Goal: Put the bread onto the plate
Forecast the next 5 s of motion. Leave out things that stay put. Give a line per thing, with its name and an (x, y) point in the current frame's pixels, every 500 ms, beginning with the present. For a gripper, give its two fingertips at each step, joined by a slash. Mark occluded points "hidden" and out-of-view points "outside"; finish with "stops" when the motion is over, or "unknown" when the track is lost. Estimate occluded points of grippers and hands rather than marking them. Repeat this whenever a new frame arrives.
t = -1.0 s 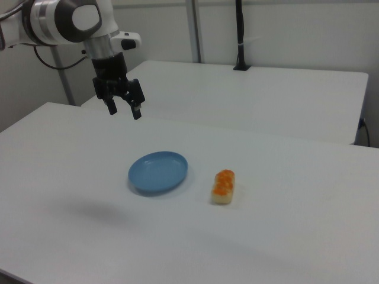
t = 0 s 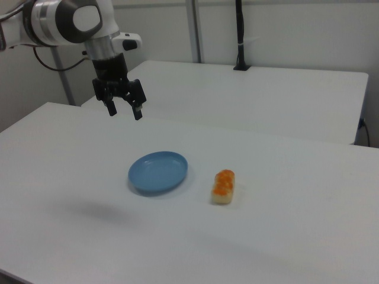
orange-topped bread: (223, 187) (223, 187) (223, 187) (223, 186) (223, 185) (201, 166) (164, 156) (154, 161) (154, 165) stops
gripper: (138, 118)/(115, 115) (171, 132)/(145, 130) (215, 168)/(190, 164) (233, 184)/(208, 181) (231, 190)/(215, 188) (217, 169)/(207, 168) (162, 156)/(153, 155) (165, 163)/(149, 161) (162, 142)/(141, 140) (138, 117)/(116, 115) (137, 116)/(114, 113)

